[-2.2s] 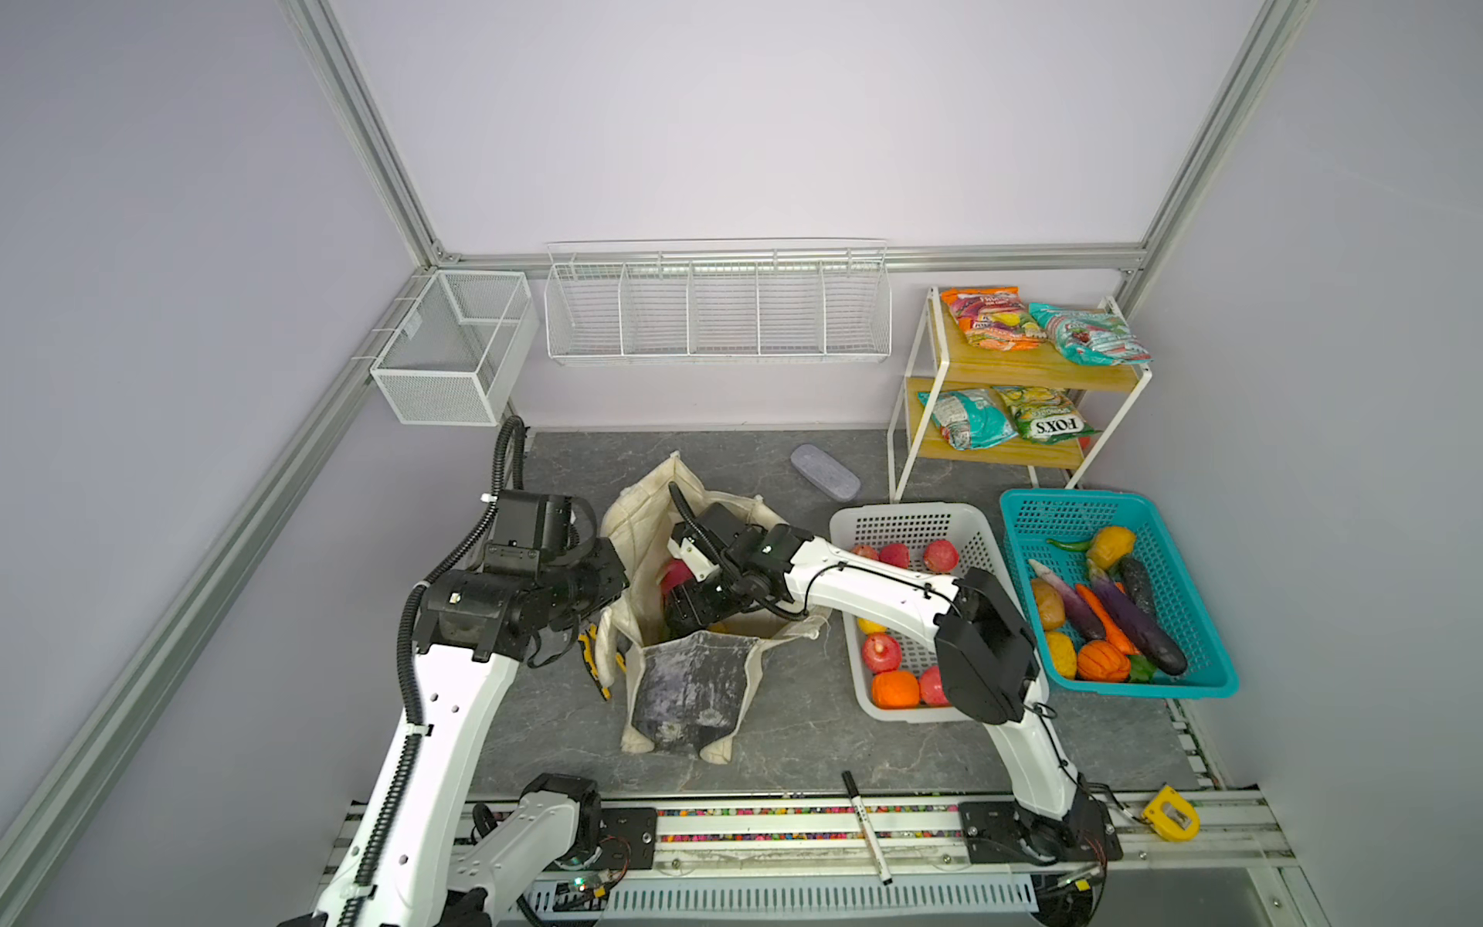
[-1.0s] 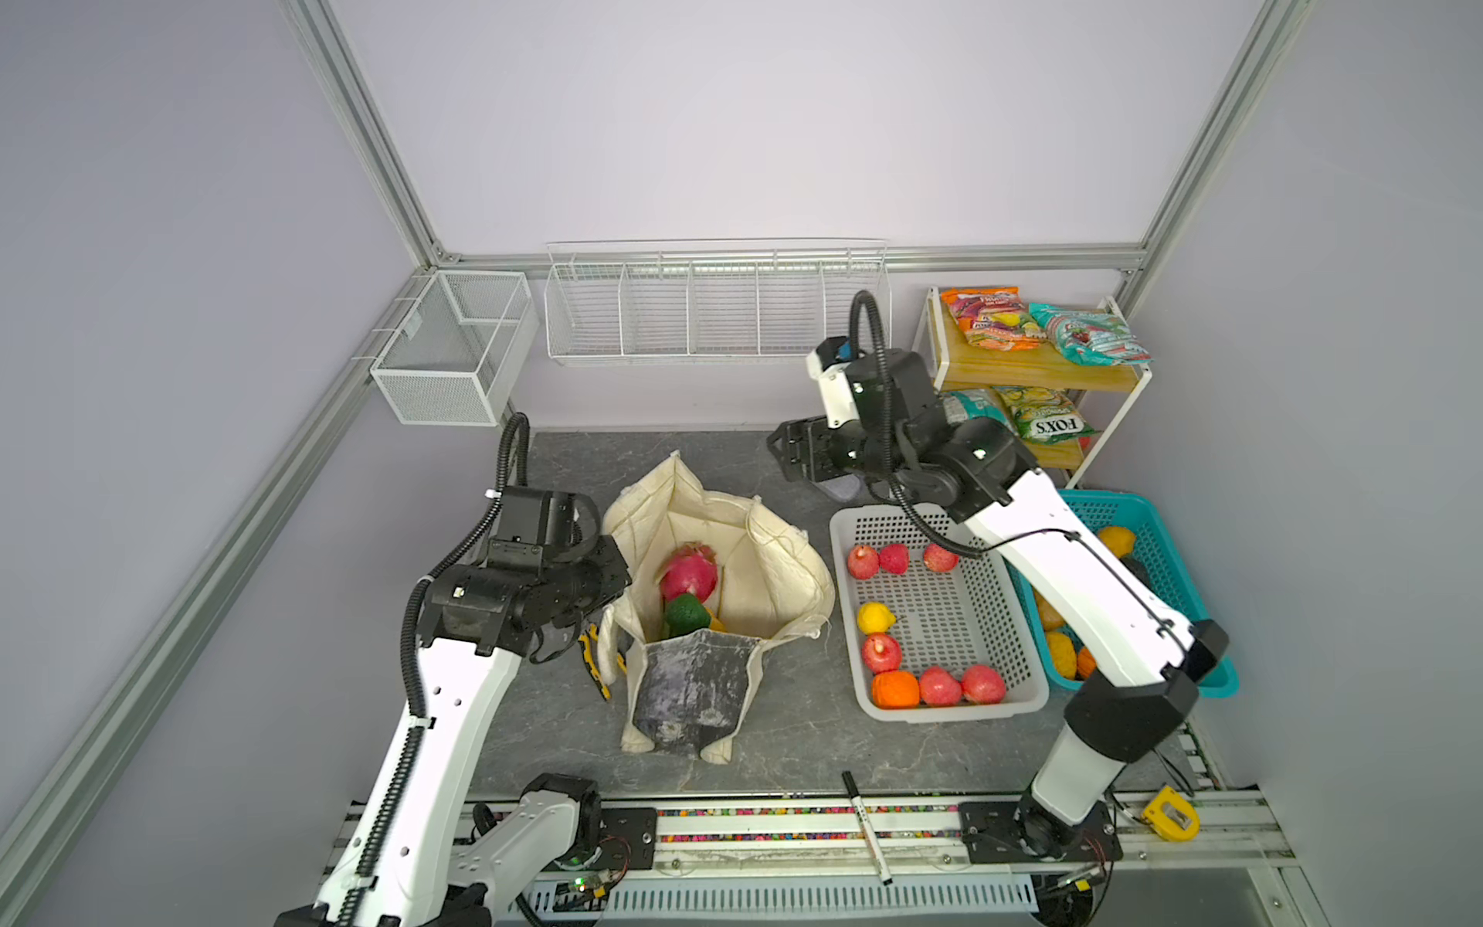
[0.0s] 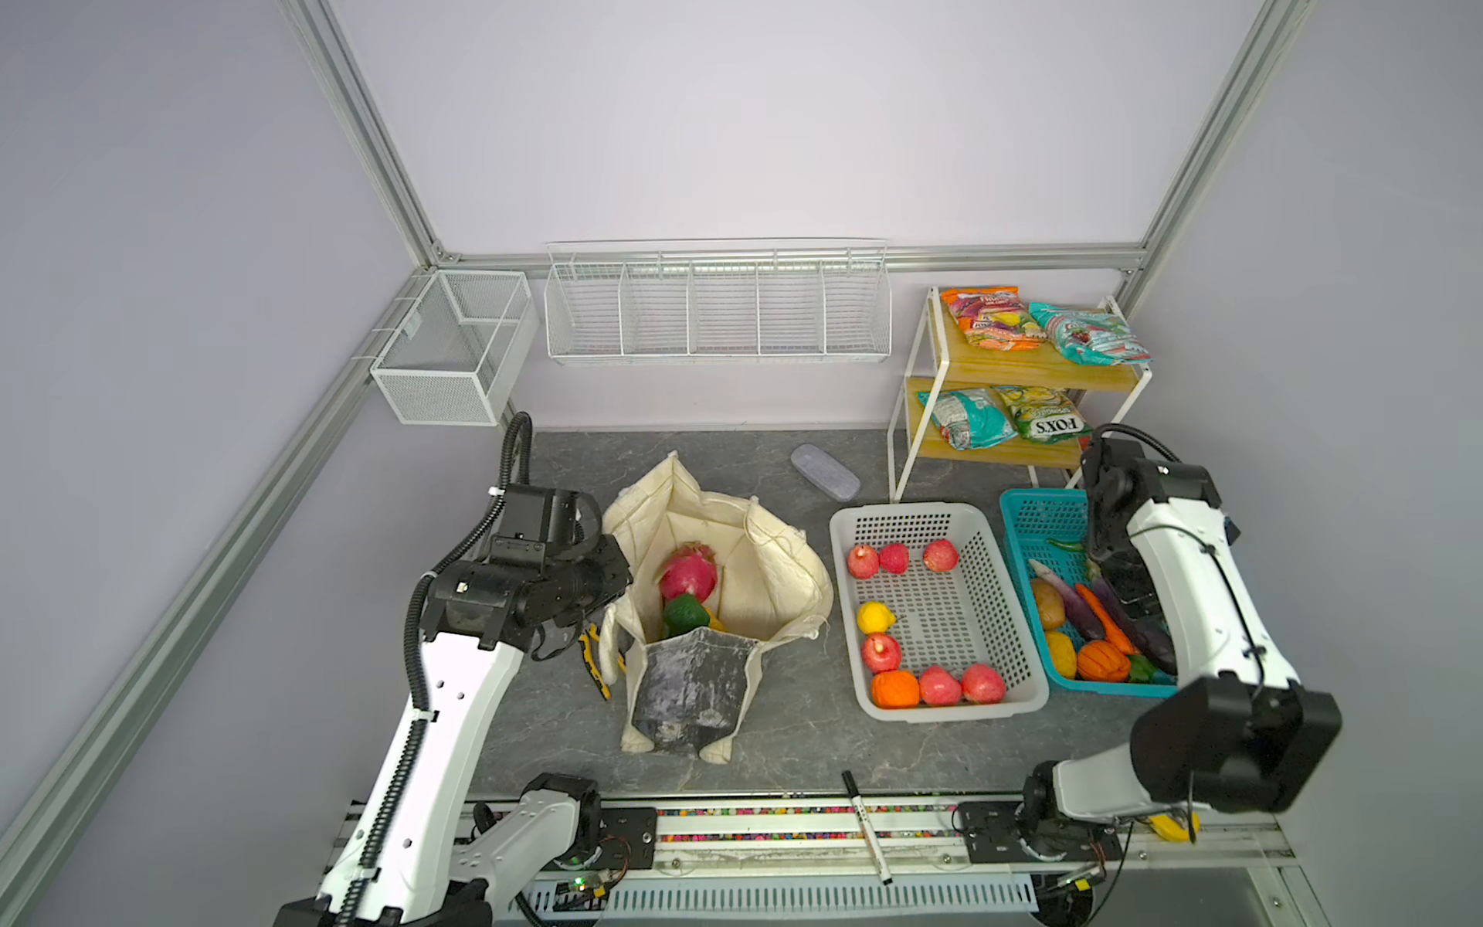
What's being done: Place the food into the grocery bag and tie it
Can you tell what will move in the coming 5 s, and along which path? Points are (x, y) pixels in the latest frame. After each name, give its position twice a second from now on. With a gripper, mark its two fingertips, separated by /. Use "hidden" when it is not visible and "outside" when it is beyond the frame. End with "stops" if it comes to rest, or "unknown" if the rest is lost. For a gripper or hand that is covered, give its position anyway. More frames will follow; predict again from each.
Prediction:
small orange pumpkin: (1103, 663) (1103, 663) (1103, 663) (1103, 663) (1103, 663) (1103, 663) (1103, 661) (1112, 646) (1109, 606) (1028, 554) (865, 532)
robot's right gripper: (1122, 568)/(1155, 620) (1108, 598)/(1153, 625) (1078, 624)/(1130, 650) (1077, 630)/(1133, 659) (1085, 645)/(1142, 673) (1078, 646)/(1141, 679) (1082, 649)/(1124, 672) (1092, 644)/(1122, 661) (1110, 598)/(1139, 617) (1057, 518)/(1083, 539) (886, 477)/(912, 490)

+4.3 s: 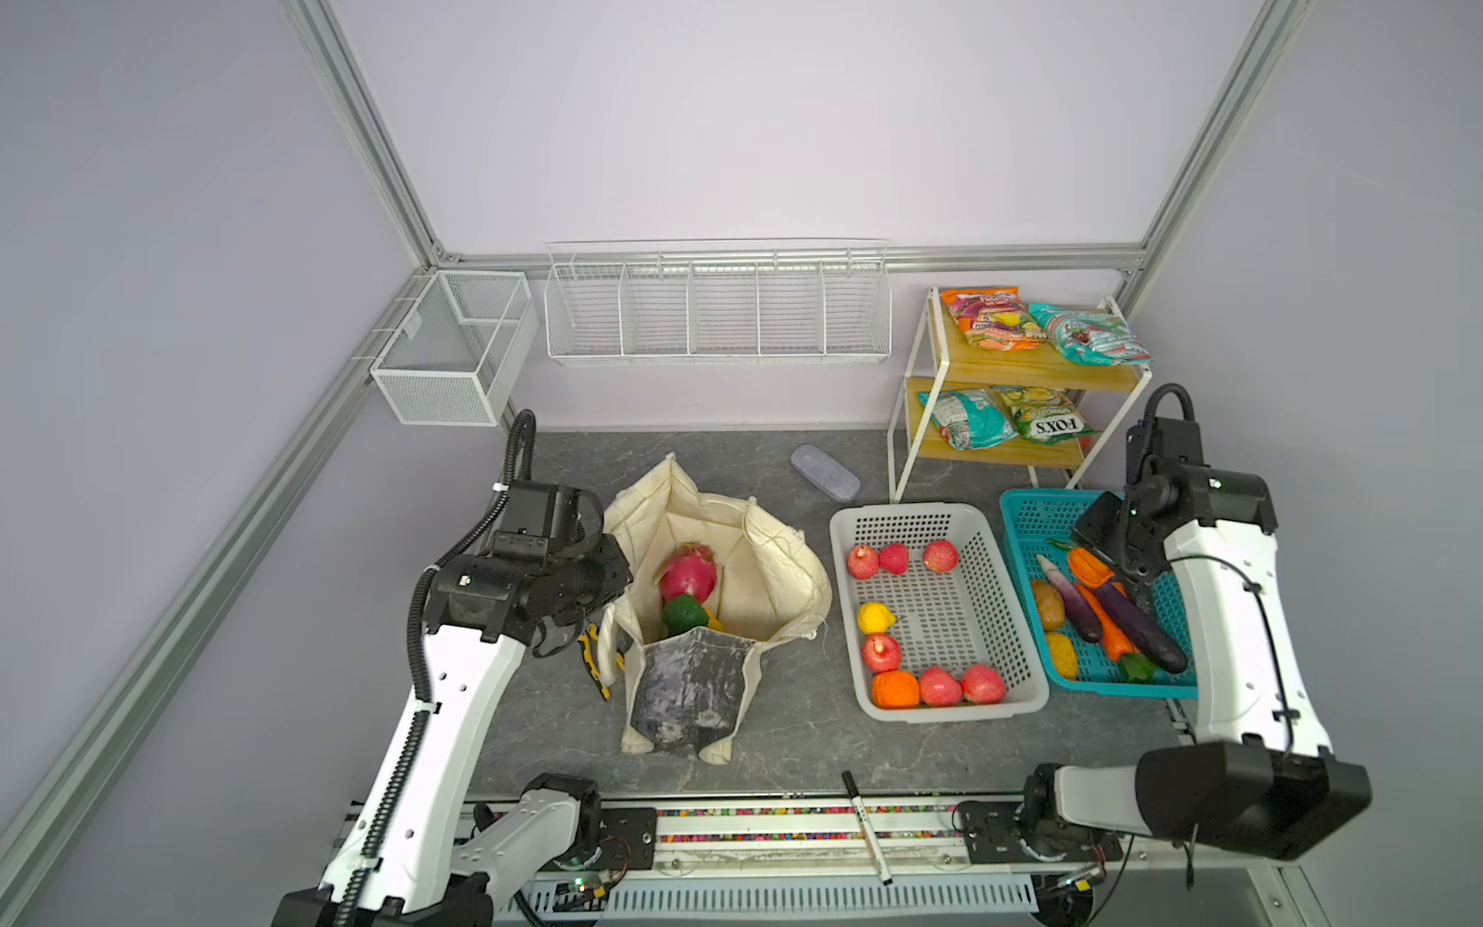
small orange pumpkin: (1094, 563) (930, 541) (767, 519) (697, 568) (691, 588) (693, 603) (701, 609) (706, 606) (717, 608) stops
robot's right gripper: (1086, 543)/(1113, 564) (971, 488)/(997, 505) (756, 511)/(783, 515) (682, 562)/(709, 558) (669, 590)/(694, 583) (672, 600)/(698, 589) (673, 615)/(711, 597) (659, 584)/(706, 560) (713, 498)/(766, 480) (883, 459)/(945, 455) (1058, 511)/(1120, 540)

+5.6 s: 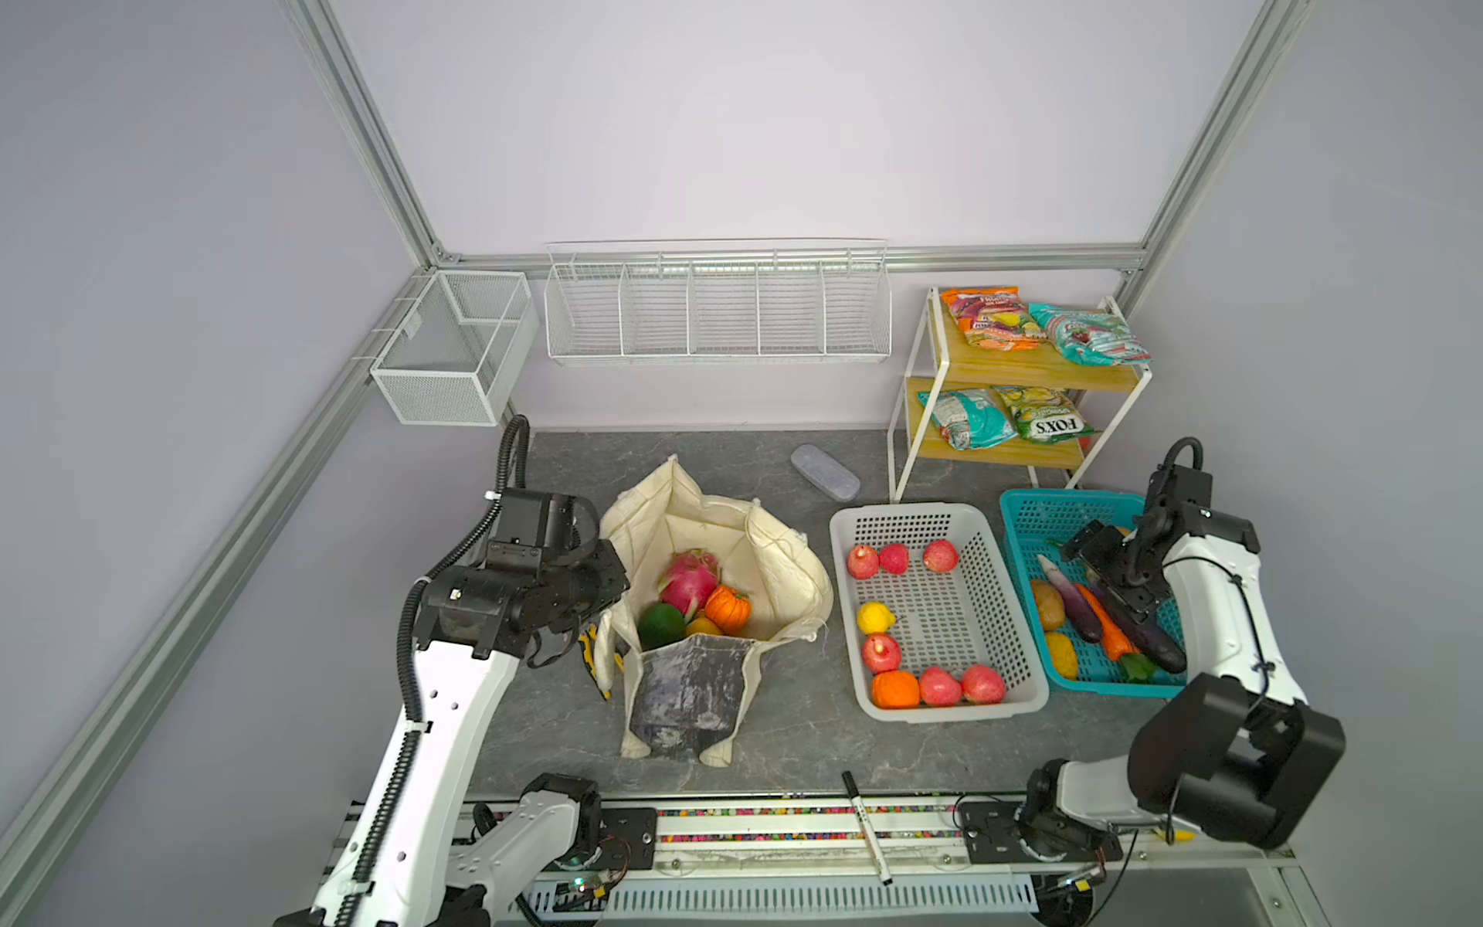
brown potato: (1047, 605) (1047, 605) (1047, 605) (1047, 605) (1047, 605) (1047, 605) (1048, 605) (1052, 607) (1061, 590) (1053, 556) (956, 521)
robot's right gripper: (1065, 559)/(1109, 603) (1055, 568)/(1100, 615) (1045, 577)/(1088, 622) (1037, 586)/(1078, 628) (1032, 588)/(1073, 630) (1039, 574)/(1069, 607) (1033, 587)/(1070, 618) (1032, 598)/(1069, 626) (1041, 588)/(1070, 610) (1061, 547)/(1089, 573) (949, 506)/(980, 525)

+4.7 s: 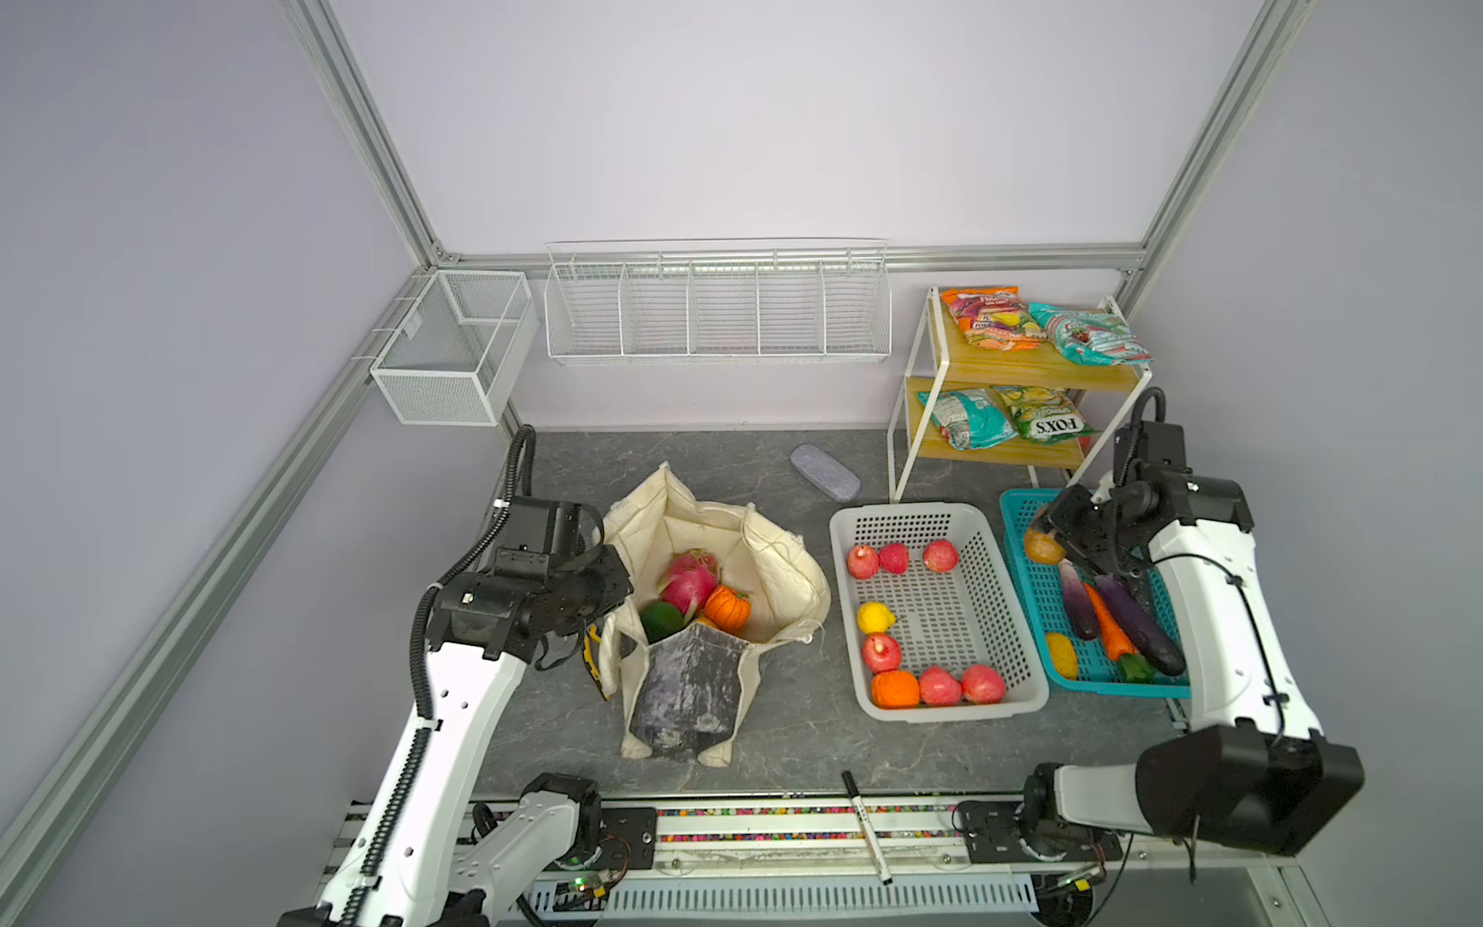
brown potato: (1045, 540) (884, 522) (706, 562) (684, 610) hidden hidden hidden (688, 635) stops
robot's right gripper: (1035, 526)/(1064, 552) (874, 512)/(907, 526) (677, 566)/(713, 564) (685, 629)/(718, 618) (670, 662)/(700, 646) (665, 673)/(697, 655) (664, 670)/(709, 642) (662, 611)/(709, 584) (721, 505)/(775, 486) (897, 468)/(959, 469) (1048, 489)/(1108, 521)

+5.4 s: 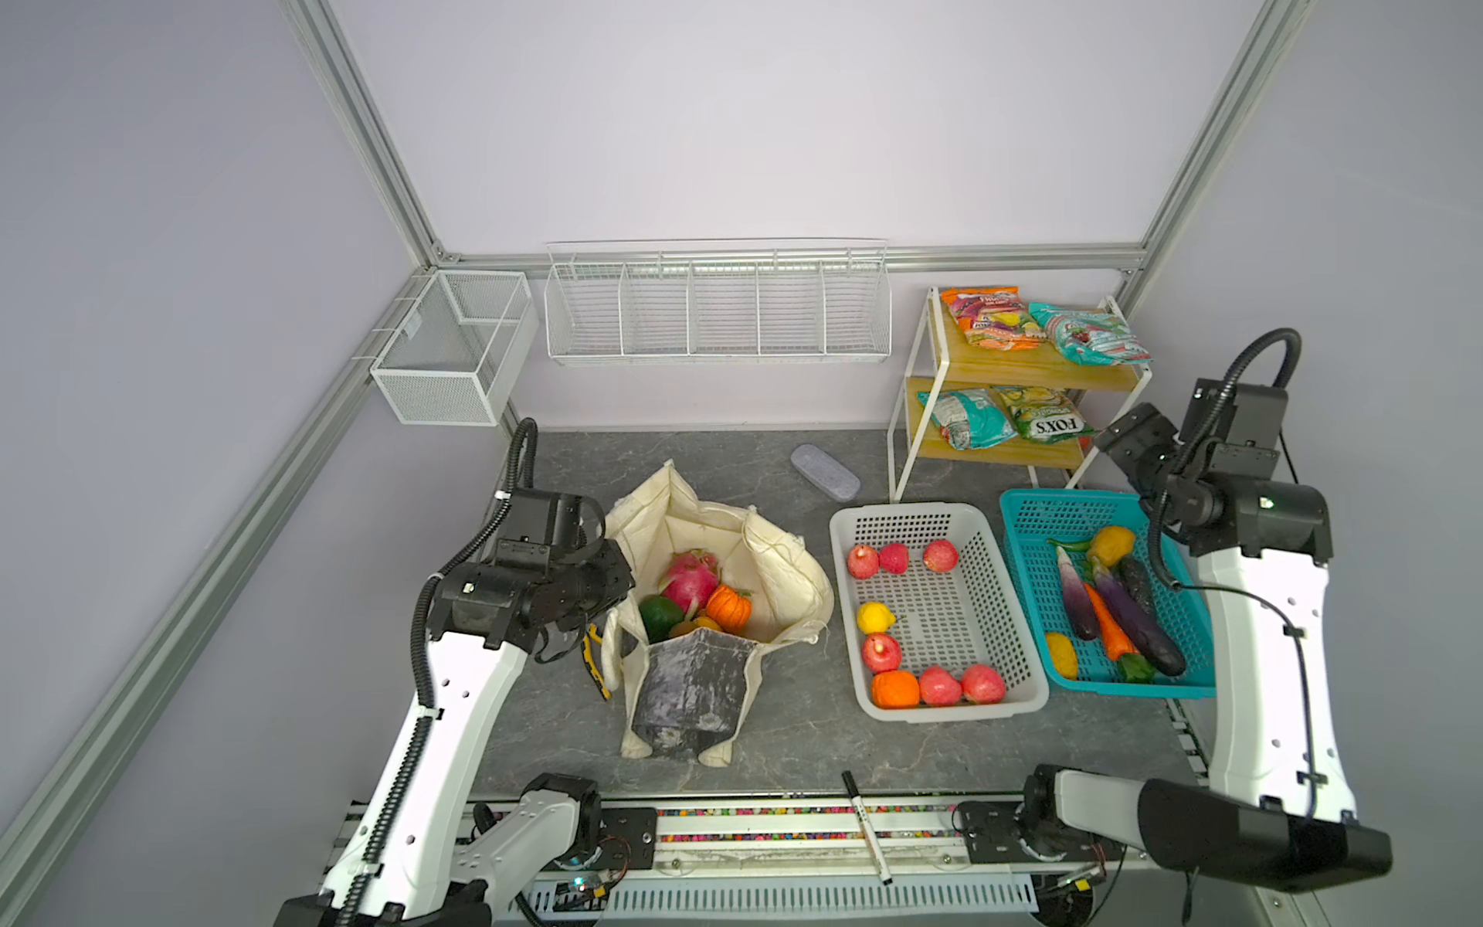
teal snack packet: (1087, 334) (1087, 334) (1087, 334) (1087, 334) (1087, 334) (1083, 334) (1082, 332) (1100, 312) (1122, 288) (1145, 264) (1016, 311)
robot's right gripper: (1112, 426)/(1156, 476) (1125, 329)/(1133, 387) (1116, 329)/(1108, 390) (1117, 331)/(1107, 380) (1107, 338)/(1099, 374) (1105, 347)/(1100, 365) (1105, 352)/(1105, 355) (1126, 324)/(1125, 327) (1152, 293)/(1151, 296) (1195, 246)/(1193, 249) (1082, 274)/(1081, 278)

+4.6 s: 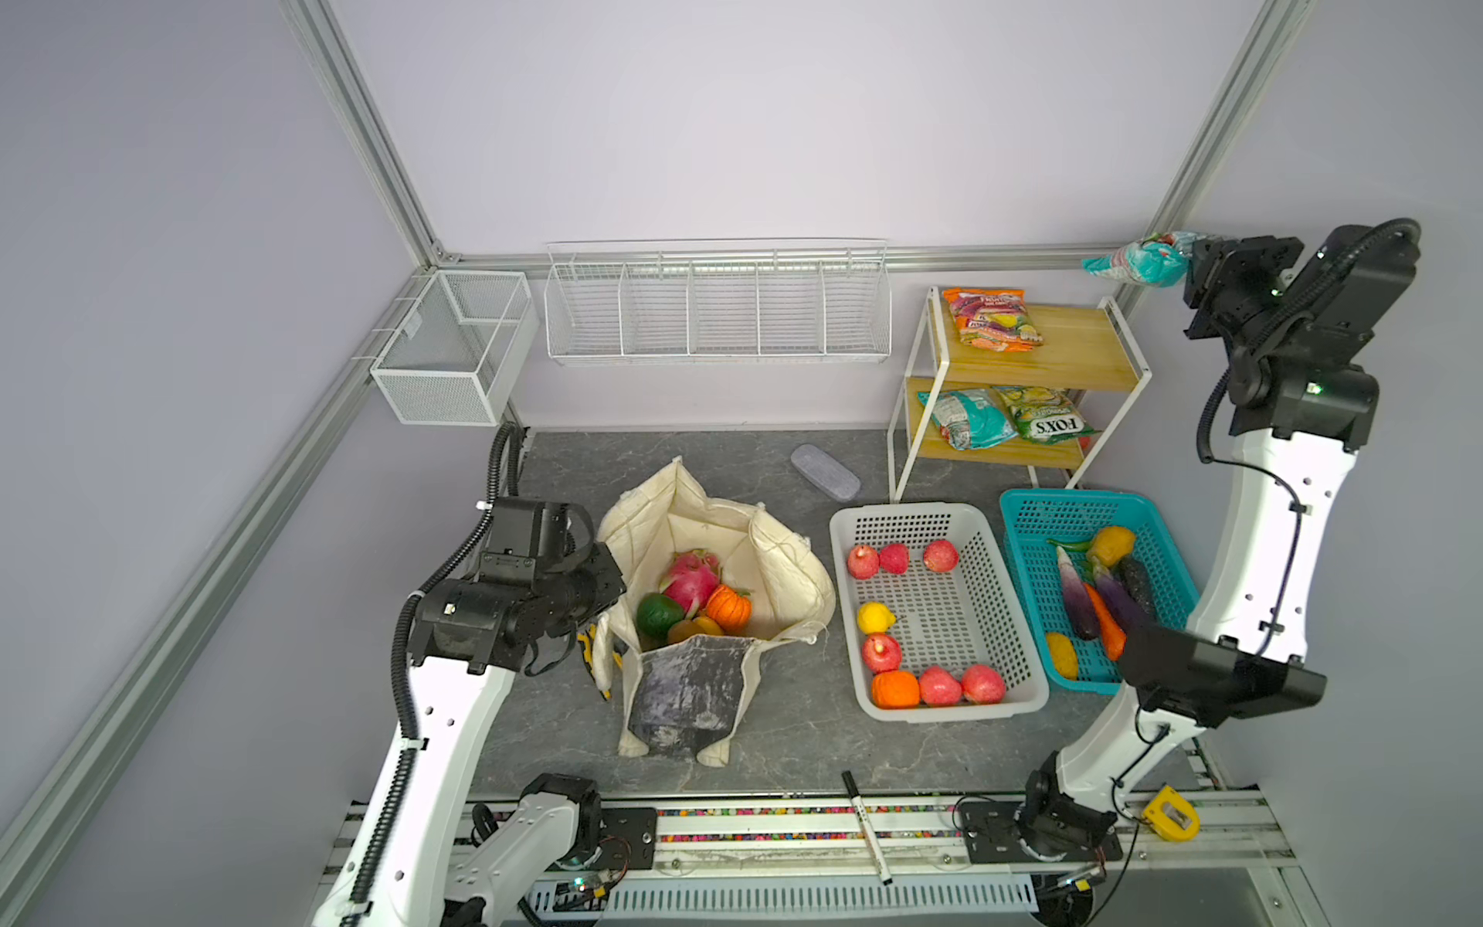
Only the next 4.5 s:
teal snack packet: (1149, 260) (982, 324) (739, 501) (693, 525) (668, 554) (658, 586) (658, 603) stops
robot's right gripper: (1199, 242)/(1198, 246) (1012, 305)/(1012, 308) (745, 484)/(747, 485) (672, 508)/(674, 509) (682, 541)/(684, 541) (658, 575)/(660, 575) (663, 597)/(665, 597) (669, 598)/(686, 593) (652, 567)/(698, 552) (713, 496)/(768, 475)

